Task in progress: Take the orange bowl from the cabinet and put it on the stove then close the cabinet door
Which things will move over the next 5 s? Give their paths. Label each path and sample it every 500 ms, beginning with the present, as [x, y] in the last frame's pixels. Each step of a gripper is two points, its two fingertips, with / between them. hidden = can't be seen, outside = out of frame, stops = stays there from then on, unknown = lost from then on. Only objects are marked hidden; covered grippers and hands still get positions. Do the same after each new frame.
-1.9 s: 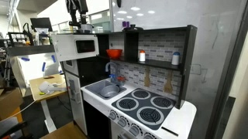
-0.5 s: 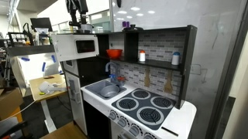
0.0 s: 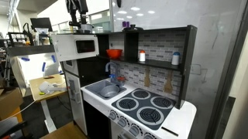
gripper: [84, 24]/[76, 23] [84, 24]/[76, 23] [84, 24]/[76, 23] [84, 24]/[76, 23] [84, 26]/[75, 25] [80, 35]/[77, 31] [81, 38]/[84, 31] [85, 45]/[91, 36] [92, 49]/[98, 38] [95, 50]/[100, 39] [99, 52]/[103, 41]

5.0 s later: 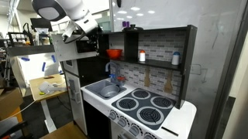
orange bowl: [114, 54] [114, 54] [114, 54] [114, 54] [114, 53] [114, 52] [111, 51] [107, 51] [102, 52] [98, 53] [94, 43]
gripper: [99, 52]/[103, 41] [104, 56]/[107, 46] [108, 57]/[110, 46] [110, 58]/[112, 48] [112, 57]/[113, 52] [113, 54]/[113, 54] [111, 55]/[111, 55] [103, 55]/[103, 54] [96, 59]/[96, 58] [96, 57]/[97, 56] [97, 44]/[97, 44]

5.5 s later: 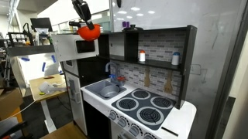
orange bowl: [89, 33] [87, 38] [95, 54] [110, 73] [120, 83] [121, 91] [119, 95] stops
gripper: [93, 29]/[92, 29] [92, 34]/[92, 34] [101, 49]/[100, 49] [116, 71]/[115, 71] [125, 83]/[124, 83] [126, 92]/[125, 91] [123, 98]/[123, 97] [120, 98]/[118, 91] [102, 77]/[100, 67] [75, 49]/[76, 40] [57, 18]/[54, 13]

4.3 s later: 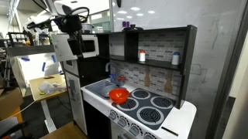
gripper: [82, 61]/[83, 51] [63, 27]/[61, 20] [48, 2]/outside [58, 2]/[49, 1] [61, 8]/[50, 7] [68, 20]/[58, 19] [73, 28]/[64, 26] [70, 27]/[62, 25] [69, 26]/[61, 25] [69, 26]/[61, 25] [64, 26]/[55, 25]

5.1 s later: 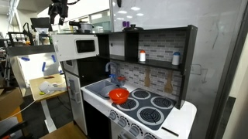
white cabinet door with window: [76, 47] [76, 47] [76, 47] [76, 47] [76, 47] [76, 47] [77, 47] [79, 47] [83, 47] [87, 47] [91, 47]
gripper: [61, 25]/[52, 24] [55, 25]/[47, 25] [59, 32]/[50, 31] [61, 31]/[52, 32] [64, 33]/[56, 34] [68, 36]/[59, 38] [72, 37]/[62, 41] [77, 37]/[68, 42] [83, 37]/[74, 42] [92, 34]/[83, 41] [98, 32]/[88, 39]

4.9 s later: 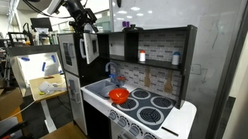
white cabinet door with window: [91, 47] [93, 47] [96, 47] [98, 47] [100, 47] [100, 47] [101, 47] [102, 47] [105, 47] [108, 46] [110, 46]
gripper: [97, 32]/[87, 39] [100, 29]/[91, 37] [103, 34]/[93, 42] [105, 33]/[96, 42] [105, 29]/[97, 39] [104, 28]/[97, 39] [104, 28]/[99, 39] [106, 27]/[100, 39] [109, 26]/[104, 39] [114, 25]/[109, 37] [116, 25]/[111, 37]

